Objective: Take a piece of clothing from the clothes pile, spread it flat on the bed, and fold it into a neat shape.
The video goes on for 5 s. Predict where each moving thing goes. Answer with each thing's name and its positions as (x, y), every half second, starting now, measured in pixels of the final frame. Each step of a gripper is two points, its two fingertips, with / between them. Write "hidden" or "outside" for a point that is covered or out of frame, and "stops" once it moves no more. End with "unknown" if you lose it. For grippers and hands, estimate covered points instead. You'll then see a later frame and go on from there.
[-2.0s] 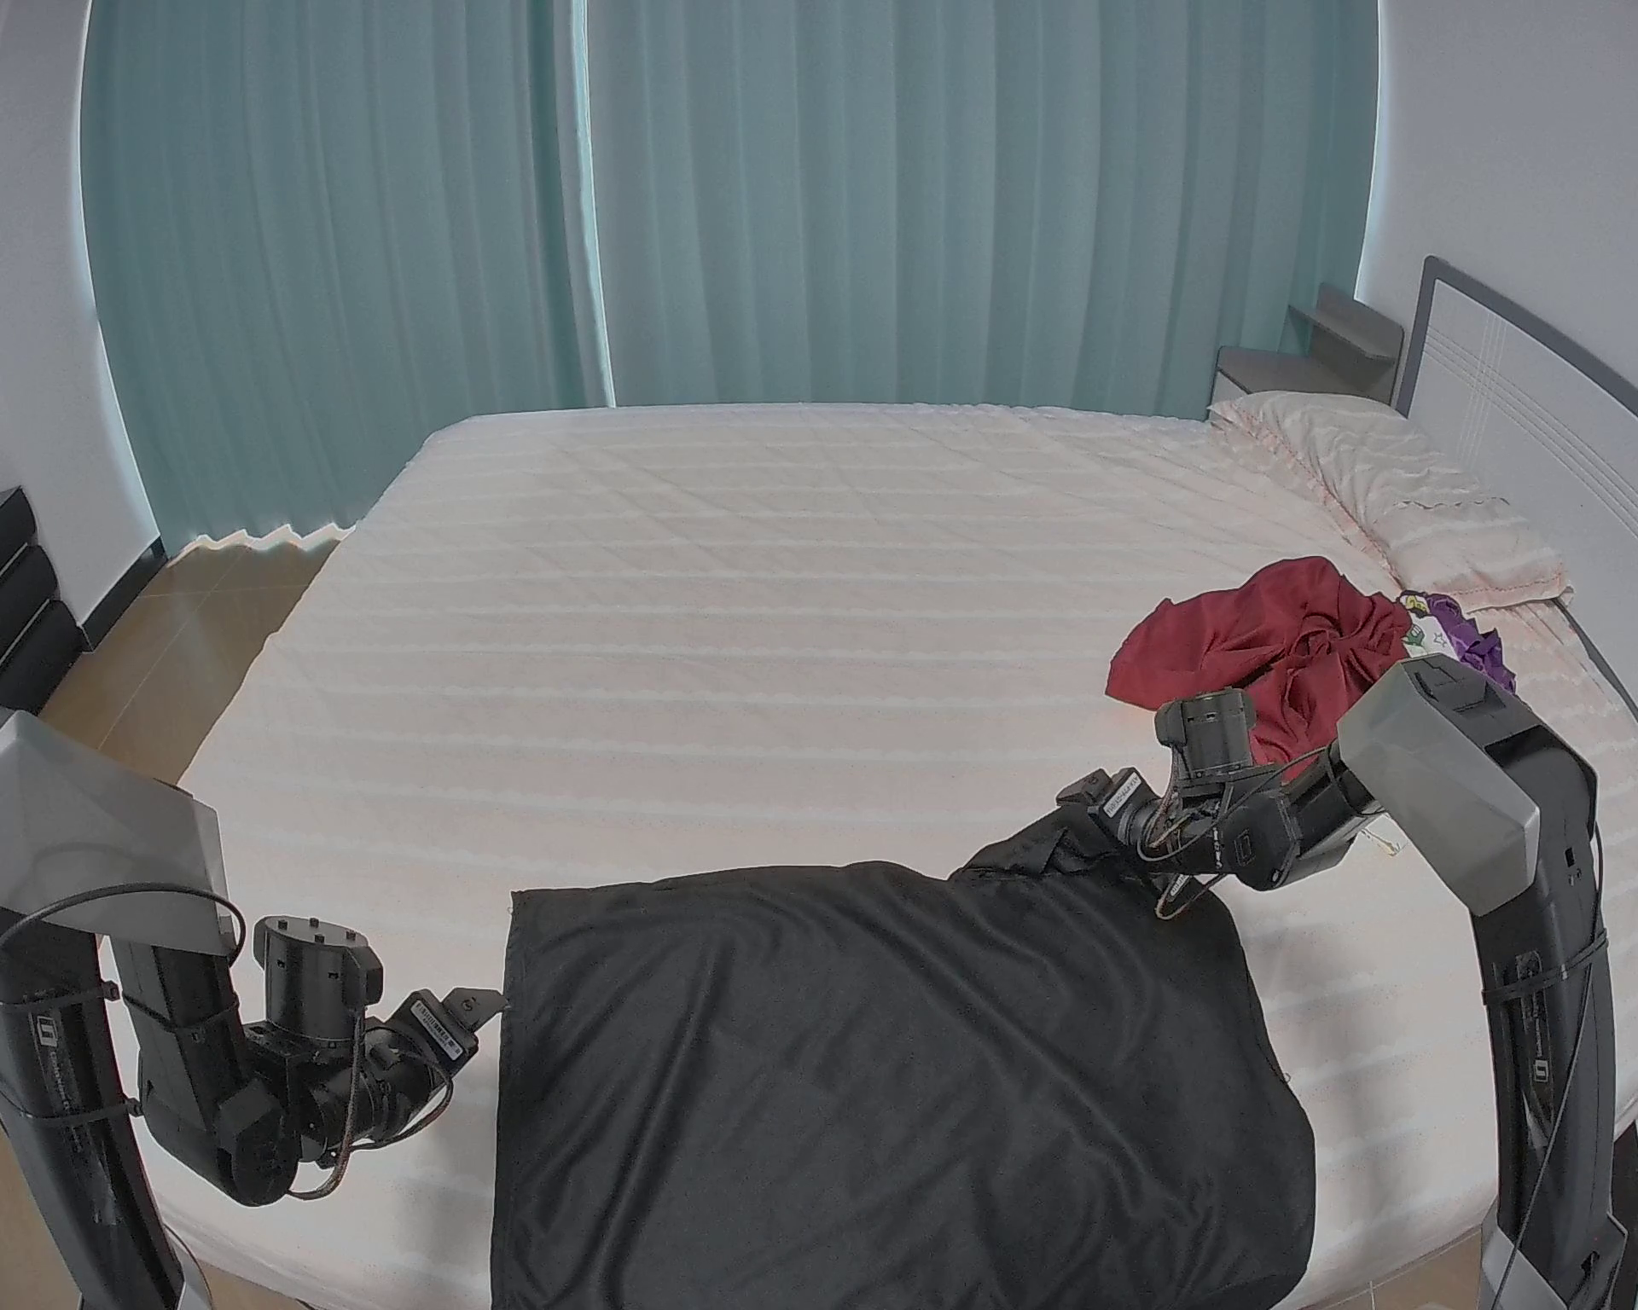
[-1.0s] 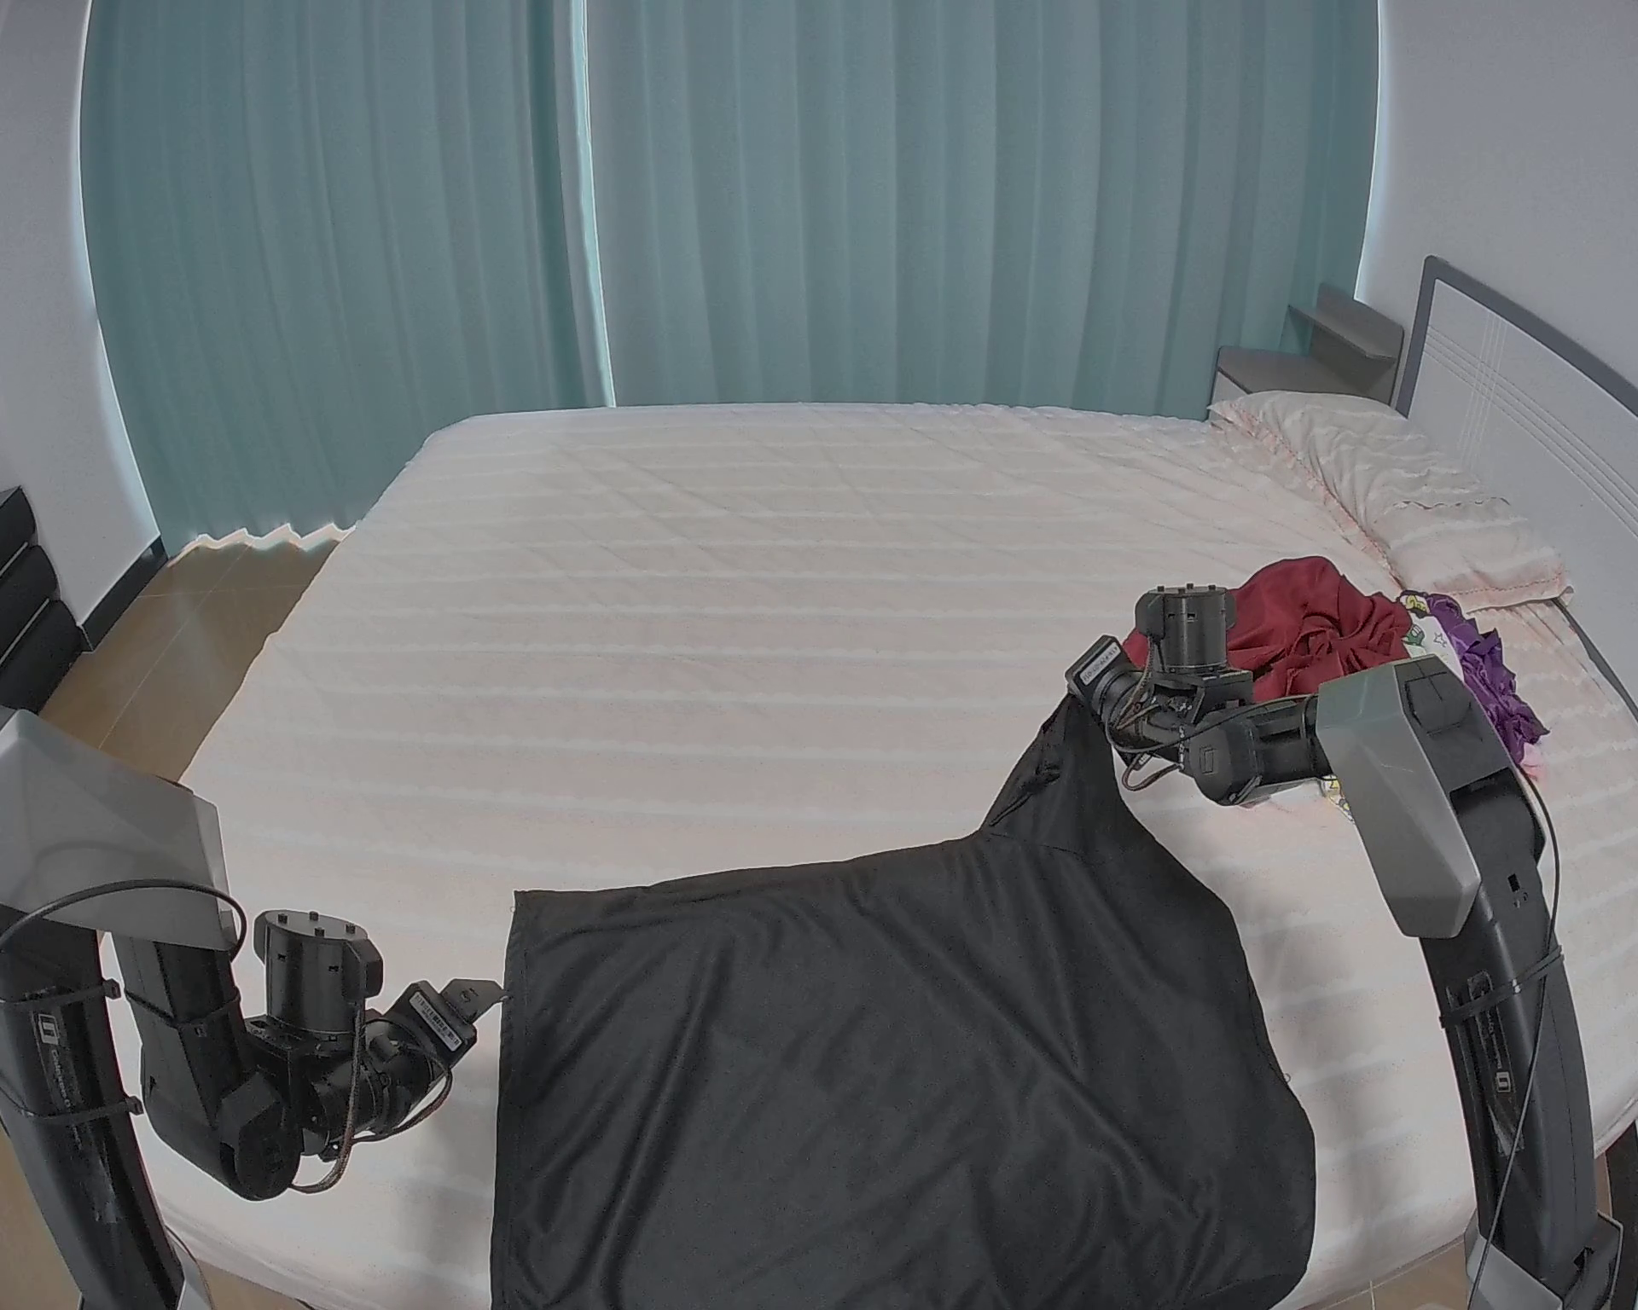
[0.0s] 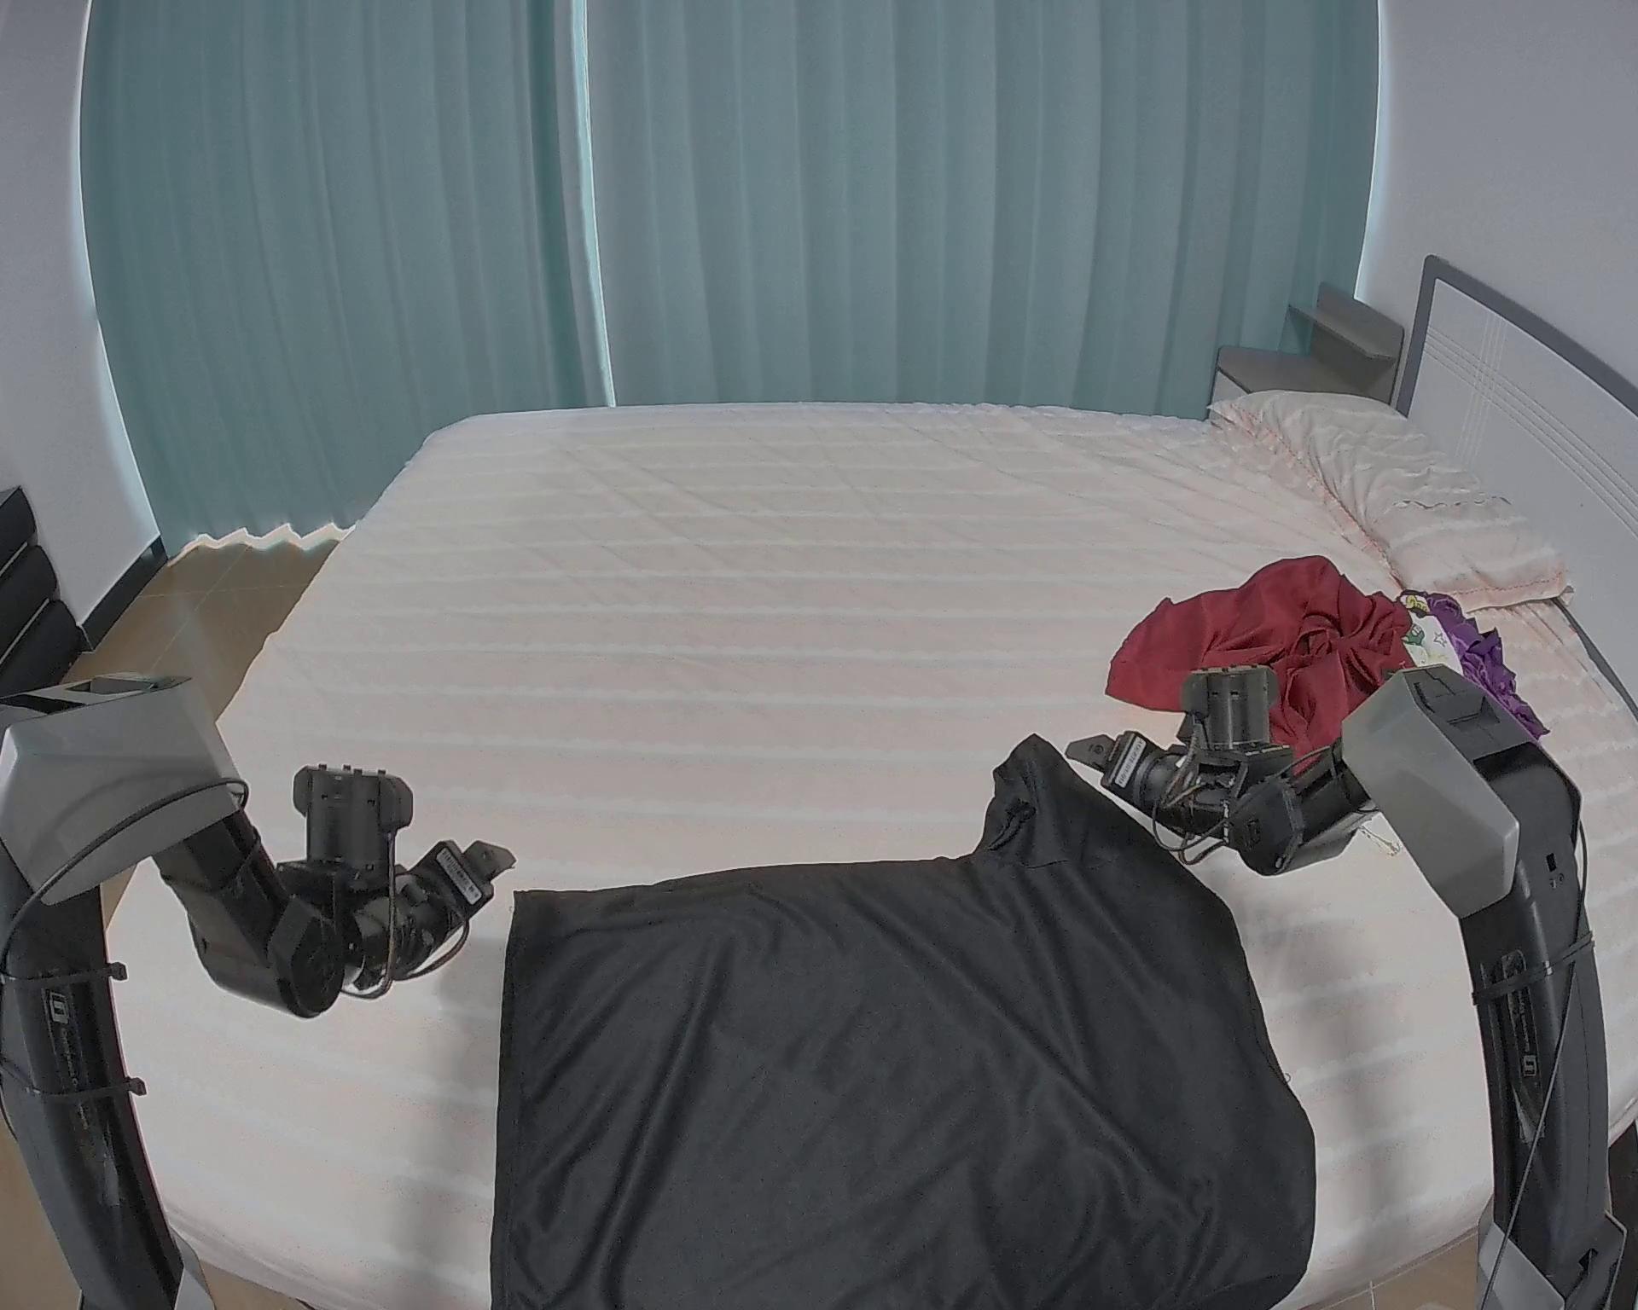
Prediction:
black T-shirt: (911, 1093) (911, 1093) (911, 1093) (910, 1088) (904, 1059) (900, 1027) (903, 1038) (907, 1048) (909, 1054) (909, 1054) (912, 999)
robot's left gripper: (433, 932)/(508, 863) (484, 912)/(564, 855) (536, 904)/(555, 892) (530, 892)/(536, 889) (503, 823)/(508, 819) (499, 762)/(505, 758) (516, 784)/(522, 780) (486, 839)/(564, 787) (442, 855)/(523, 799) (413, 996)/(498, 931) (447, 1147)/(539, 1086)
robot's right gripper: (1074, 749)/(1145, 796) (1111, 793)/(1181, 830) (1105, 801)/(1177, 832) (1104, 801)/(1112, 804) (1156, 724)/(1160, 725) (1169, 663)/(1173, 666) (1163, 685)/(1167, 687) (1114, 711)/(1183, 749) (1152, 752)/(1221, 795) (1187, 834)/(1254, 892) (1220, 923)/(1279, 987)

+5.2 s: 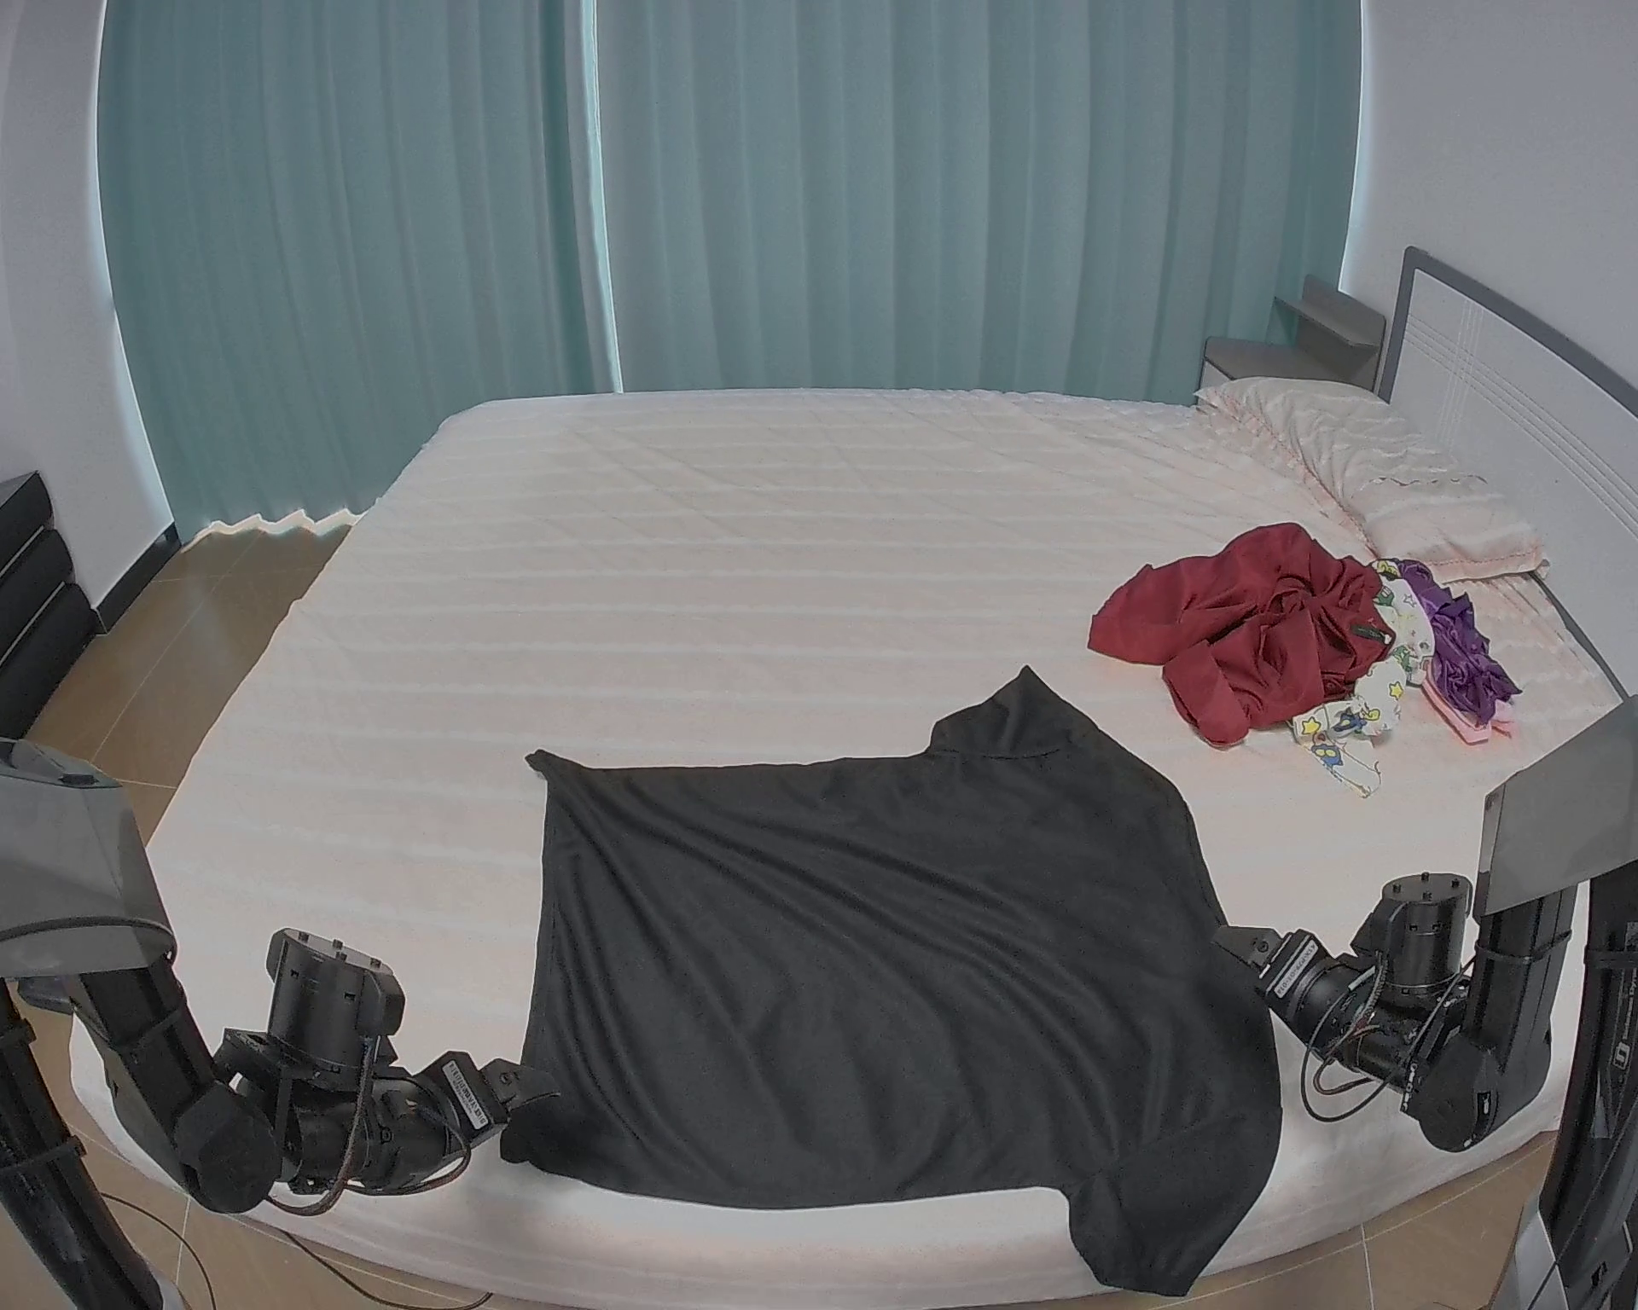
black T-shirt: (914, 977) (909, 936) (908, 931) (906, 931) (893, 936) (891, 936) (880, 924) (875, 911) stops
robot's left gripper: (455, 1146)/(546, 1086) (468, 1113)/(560, 1057) (489, 1109)/(585, 1060) (528, 1108)/(534, 1105) (502, 1140)/(508, 1137) stops
robot's right gripper: (1221, 933)/(1280, 997) (1213, 940)/(1273, 1003) (1208, 942)/(1269, 1004) (1208, 951)/(1270, 1012) (1202, 996)/(1277, 1027) (1196, 1010)/(1270, 1034) (1224, 935)/(1228, 936) (1193, 884)/(1210, 890) (1220, 894)/(1288, 925) (1196, 1034)/(1266, 1059) (1162, 1091)/(1240, 1106)

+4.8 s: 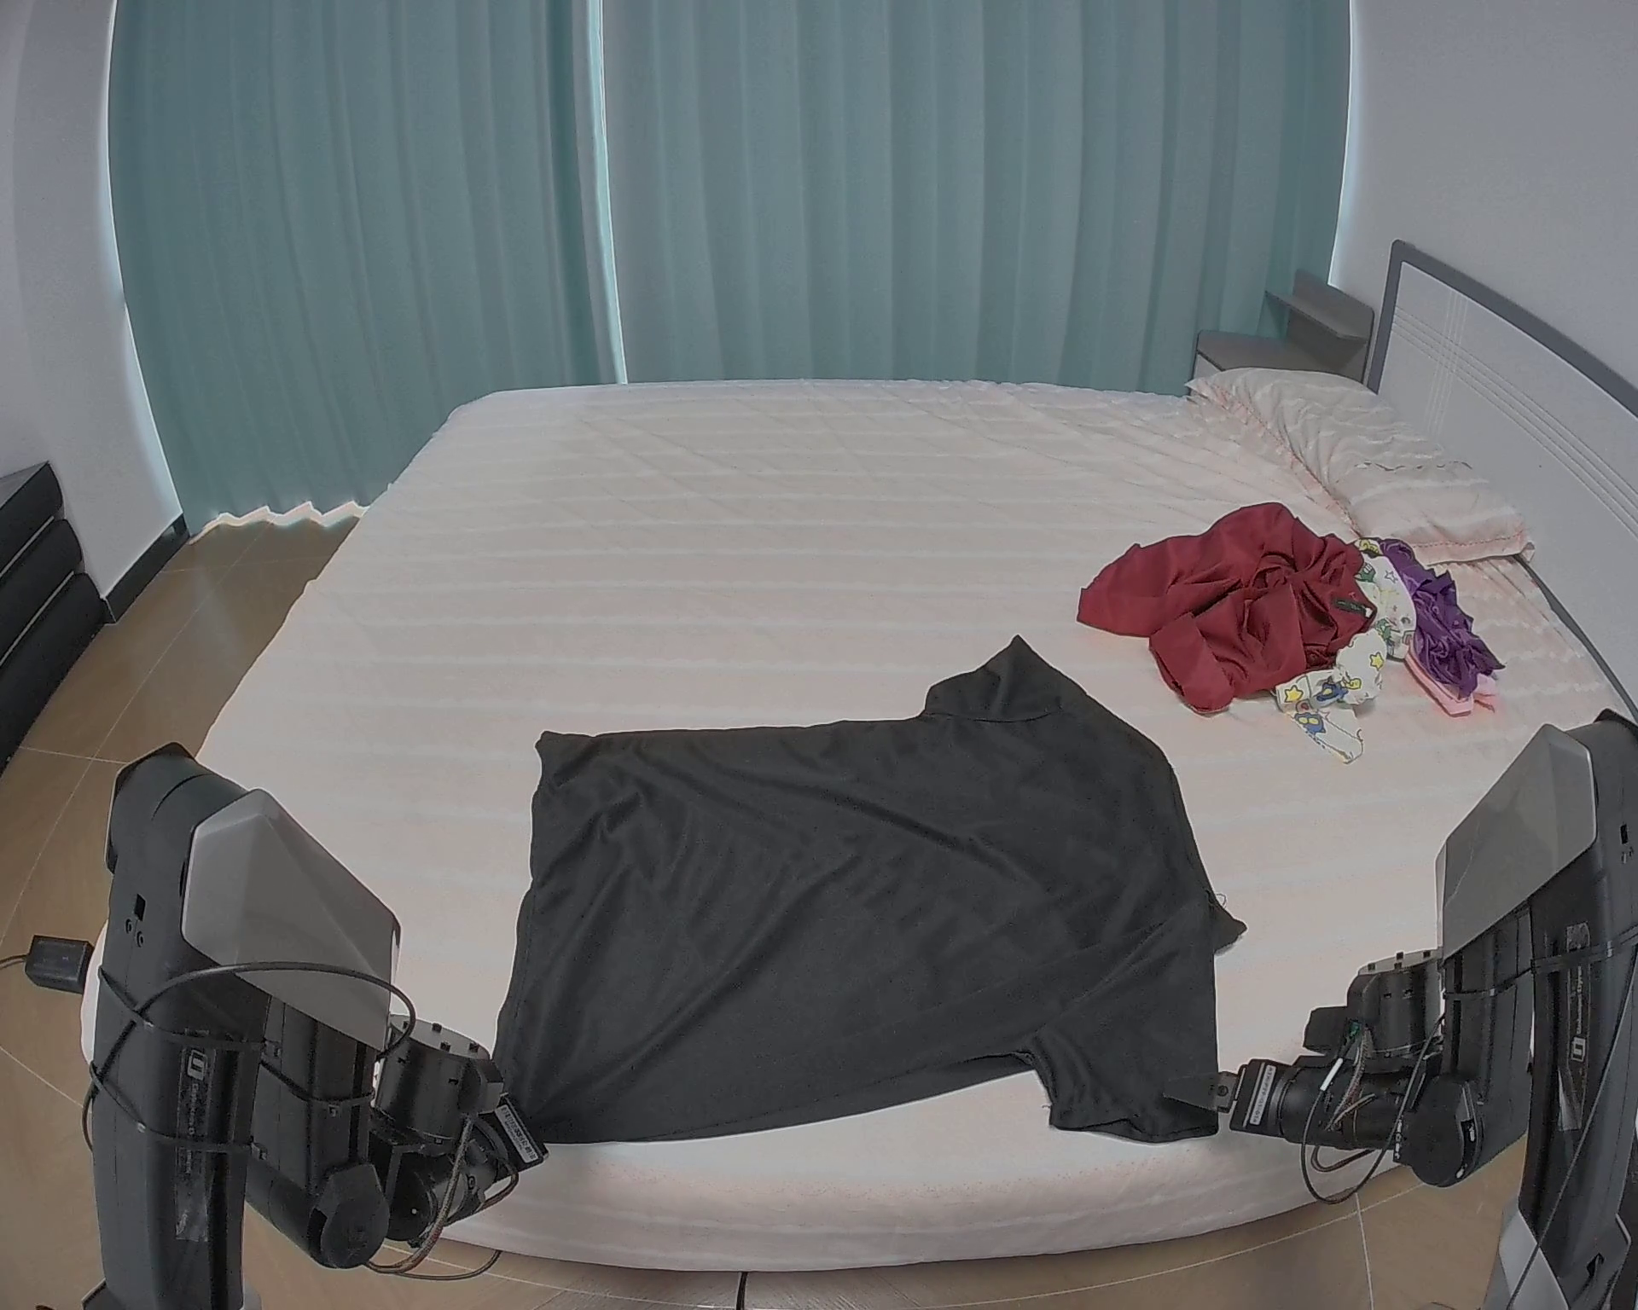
black T-shirt: (875, 911) (875, 911) (878, 916) (884, 937) (891, 959) (888, 969) (880, 973) (872, 977) (868, 956) (864, 943) (862, 936)
robot's left gripper: (497, 1131)/(503, 1129) (498, 1132)/(505, 1130) (500, 1134)/(506, 1132) (487, 1135)/(494, 1133) (479, 1177)/(486, 1175) (473, 1225)/(481, 1224) (477, 1249)/(485, 1249) (465, 1155)/(473, 1153) (450, 1071)/(457, 1068) (456, 1029)/(462, 1026) (476, 999)/(481, 995)
robot's right gripper: (1172, 1085)/(1248, 1103) (1184, 1104)/(1219, 1110) (1230, 1124)/(1234, 1125) (1270, 1187)/(1274, 1187) (1276, 1226)/(1280, 1225) (1282, 1262)/(1288, 1260) (1289, 1261)/(1294, 1259) (1283, 1096)/(1288, 1095) (1283, 963)/(1288, 963) (1273, 897)/(1278, 897) (1250, 867)/(1255, 867)

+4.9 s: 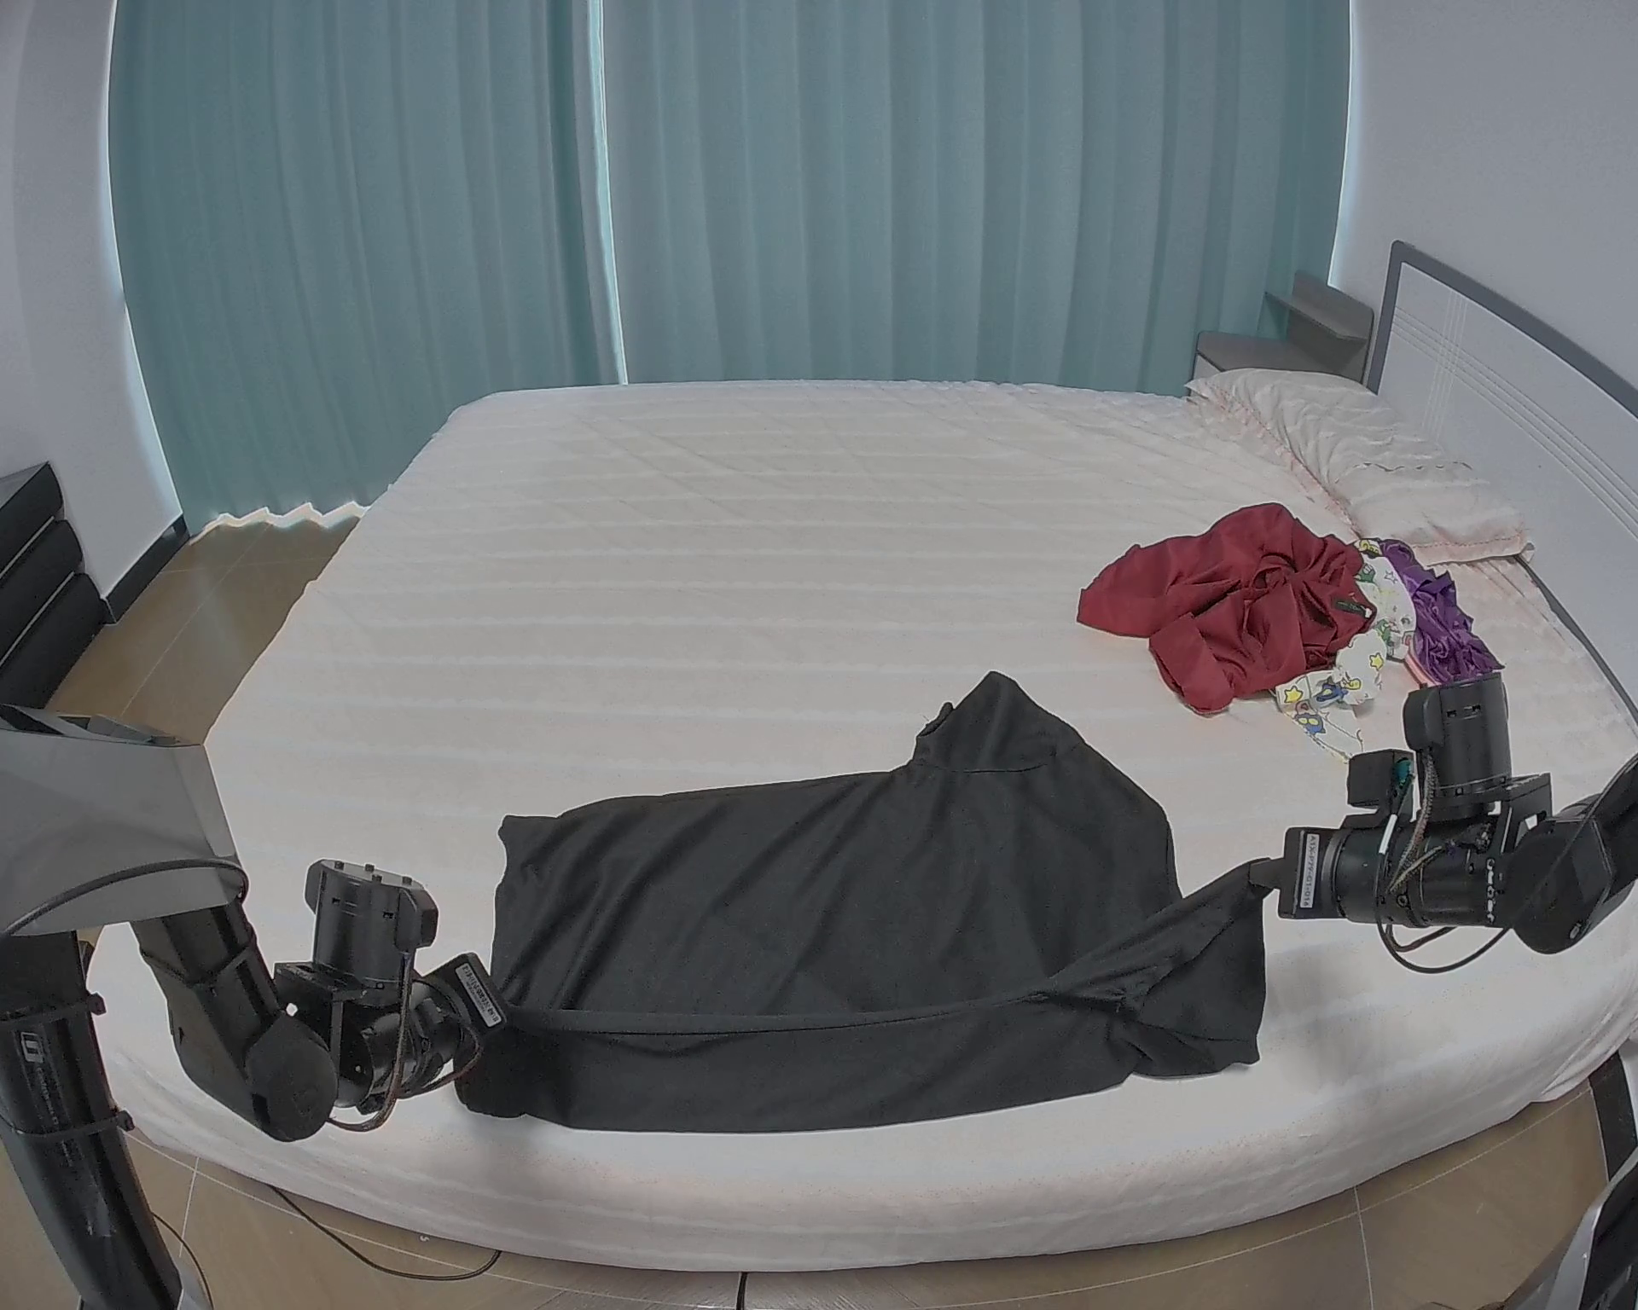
robot's left gripper: (473, 1005)/(479, 1001) (490, 986)/(496, 982) (501, 967)/(507, 964) (505, 963)/(511, 960) (467, 1002)/(552, 949) (443, 1030)/(520, 959) (468, 1036)/(528, 946) (471, 1043)/(531, 954) stops
robot's right gripper: (1255, 871)/(1261, 871) (1219, 834)/(1224, 834) (1202, 845)/(1207, 846) (1197, 854)/(1203, 855) (1146, 857)/(1227, 885) (1130, 845)/(1202, 917) (1111, 878)/(1184, 945) (1131, 889)/(1164, 920) (1161, 898)/(1165, 902) (1176, 908)/(1181, 912) (1181, 966)/(1201, 981)

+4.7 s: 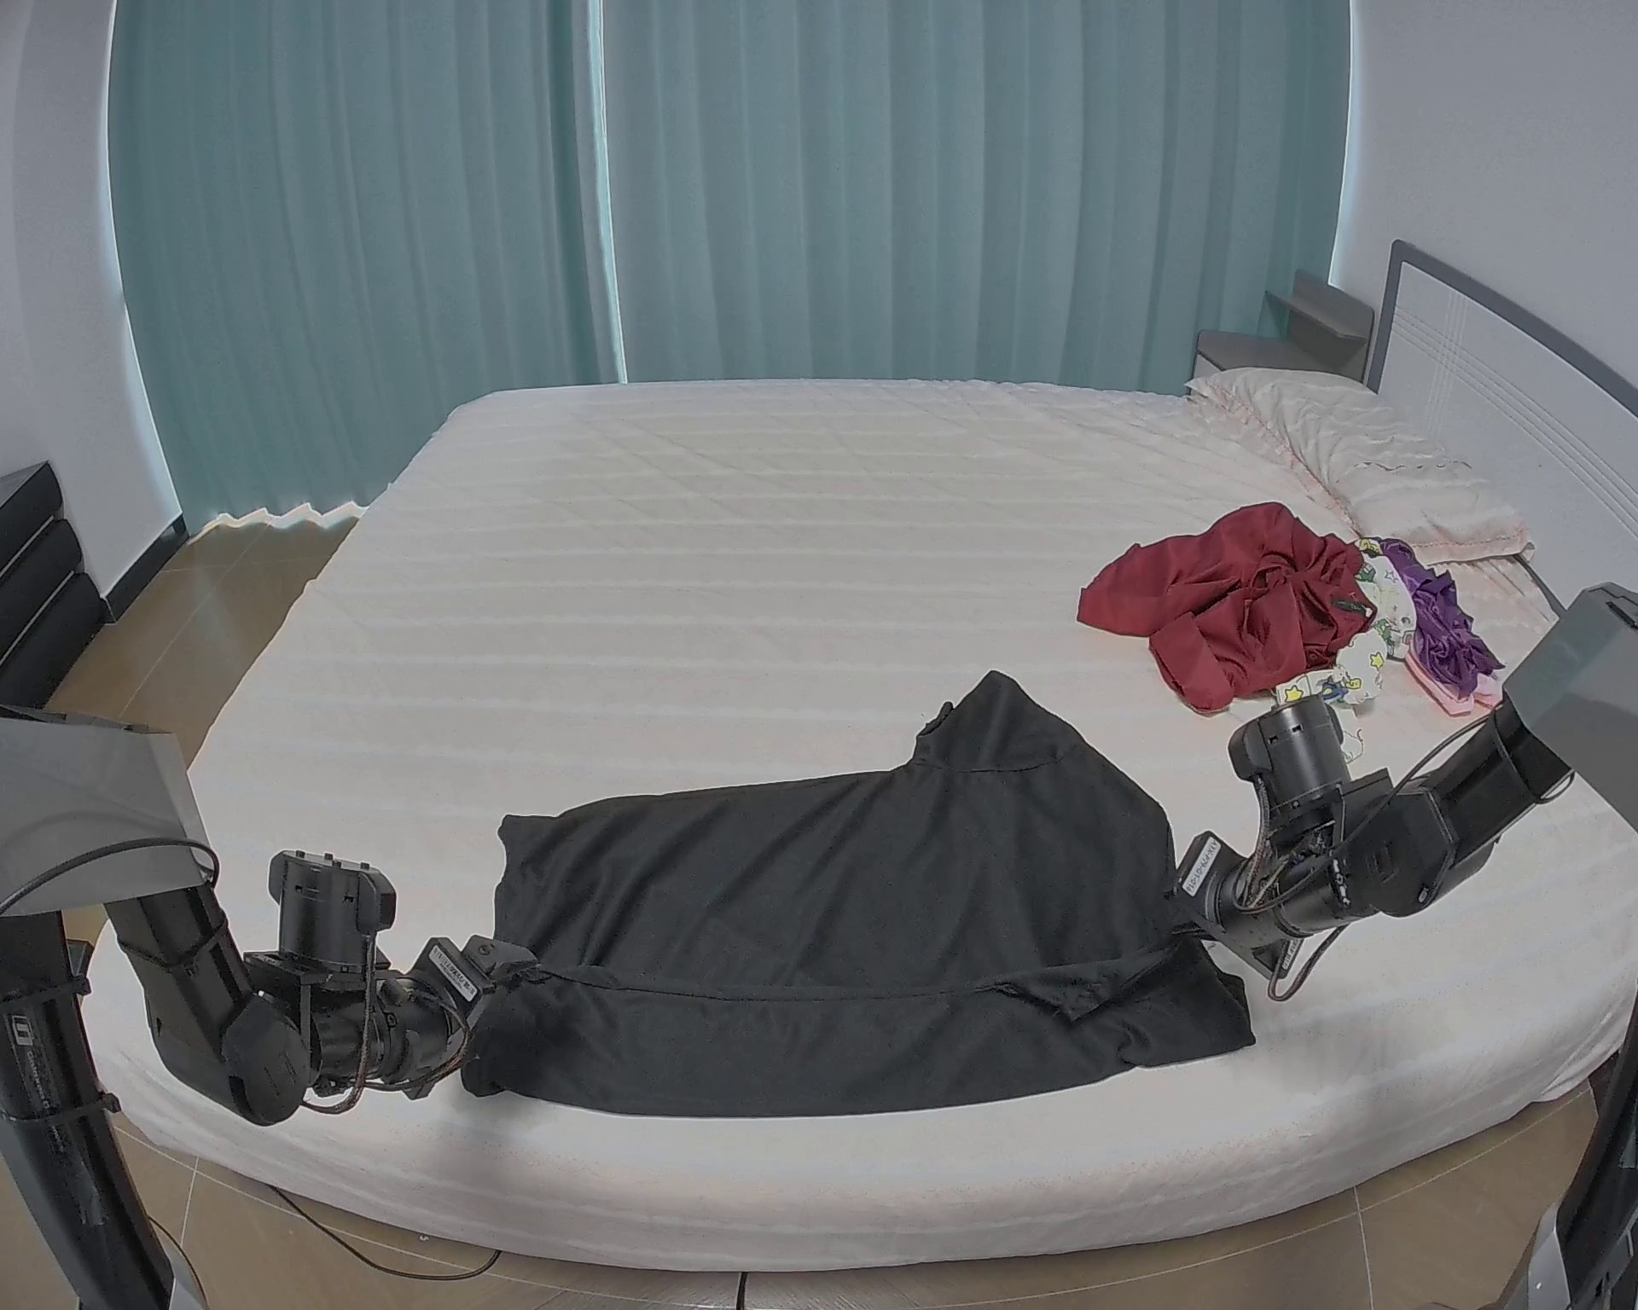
robot's right gripper: (1179, 922)/(1184, 926) (1150, 982)/(1230, 1031) (1135, 959)/(1230, 1008) (1124, 992)/(1219, 1026) (1181, 1024)/(1186, 1025) (1169, 1023)/(1210, 1038) (1130, 961)/(1223, 997) (979, 968)/(1083, 1002) (910, 980)/(1019, 1009) (908, 960)/(1014, 995) (1034, 951)/(1135, 983)

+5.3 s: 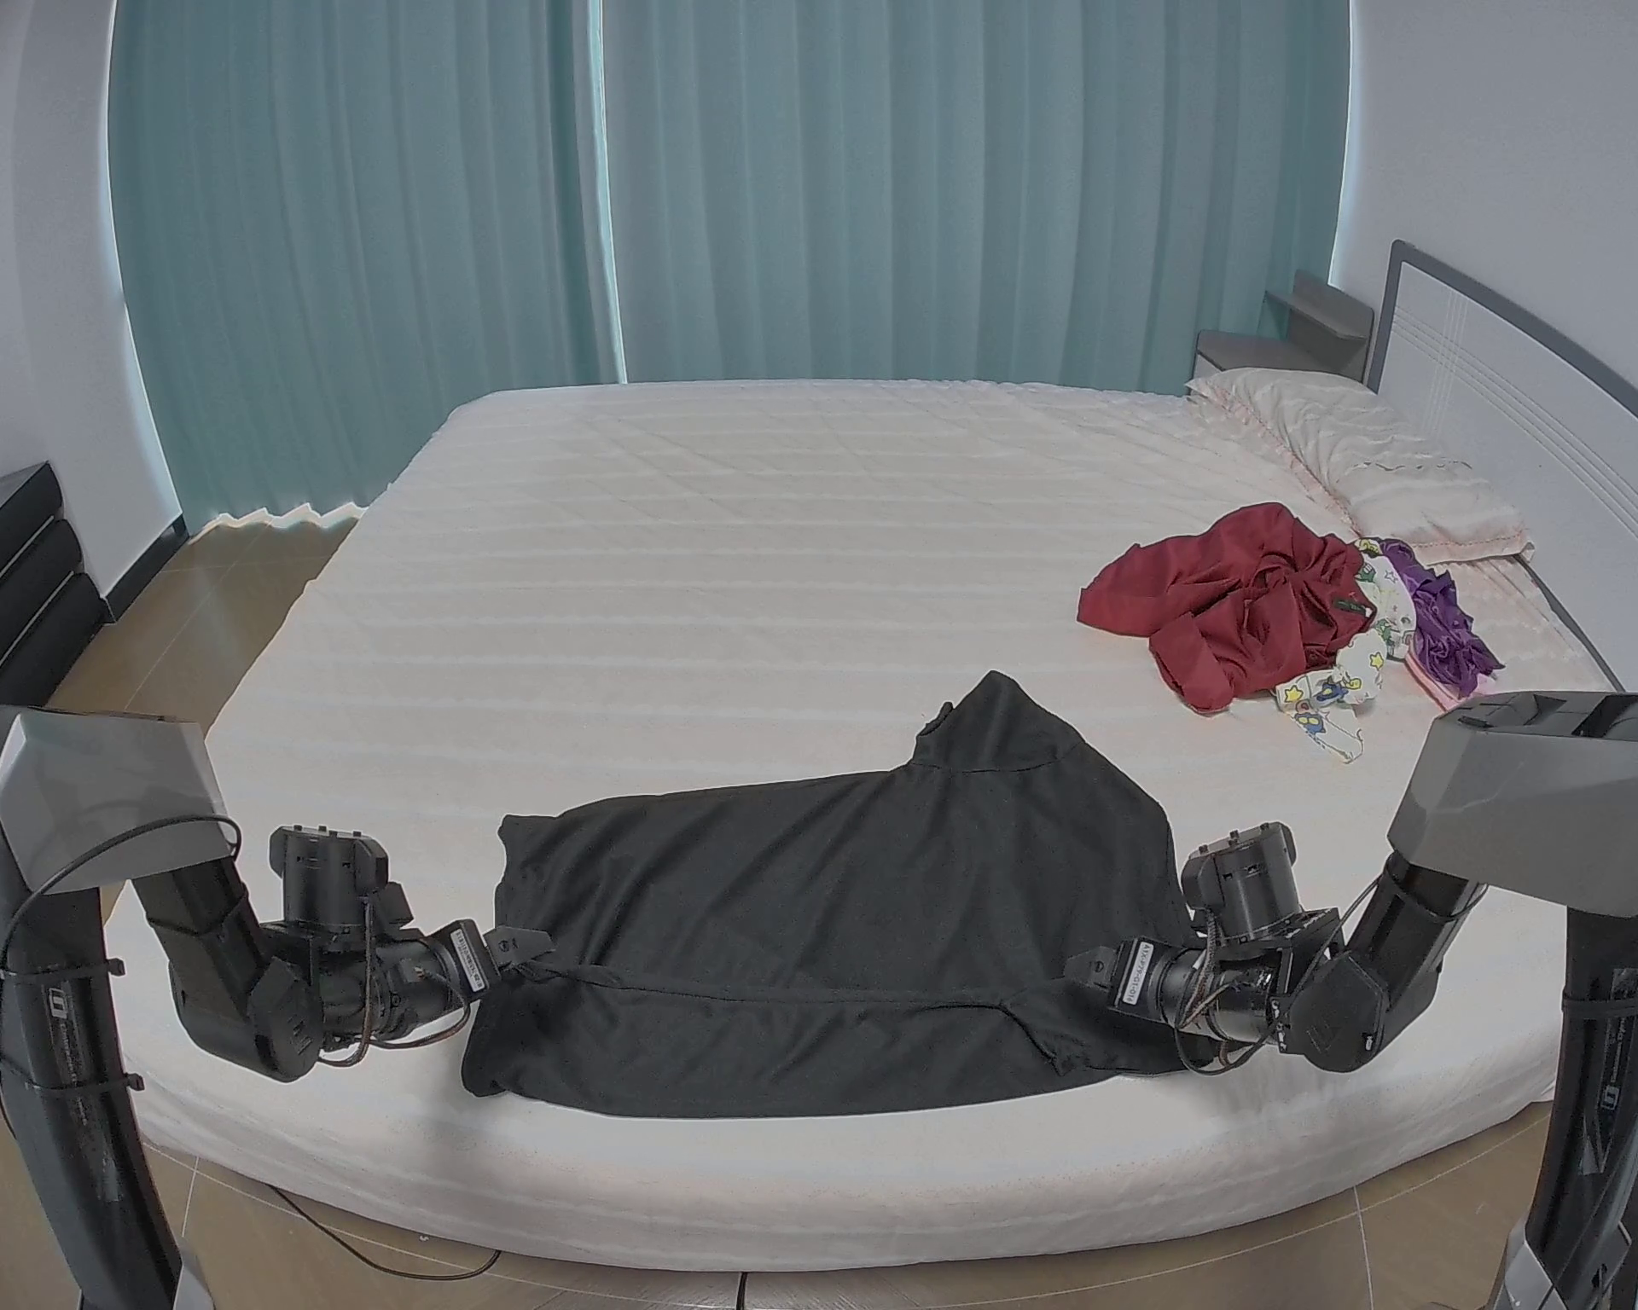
robot's left gripper: (462, 985)/(545, 944) (488, 967)/(547, 948) (500, 961)/(505, 959) (495, 958)/(499, 956) (494, 959)/(498, 957) (495, 962)/(500, 960) (493, 963)/(497, 961) (477, 965)/(481, 963) (461, 942)/(466, 939) (460, 951)/(464, 949) (466, 965)/(470, 963)
robot's right gripper: (1073, 964)/(1171, 993) (1084, 971)/(1180, 998) (1119, 954)/(1211, 963) (1117, 941)/(1203, 943) (1112, 934)/(1196, 934) (1117, 954)/(1199, 949) (1169, 931)/(1174, 931) (1168, 897)/(1173, 897) (1165, 889)/(1170, 889) (1151, 885)/(1156, 885) (1144, 879)/(1149, 879)

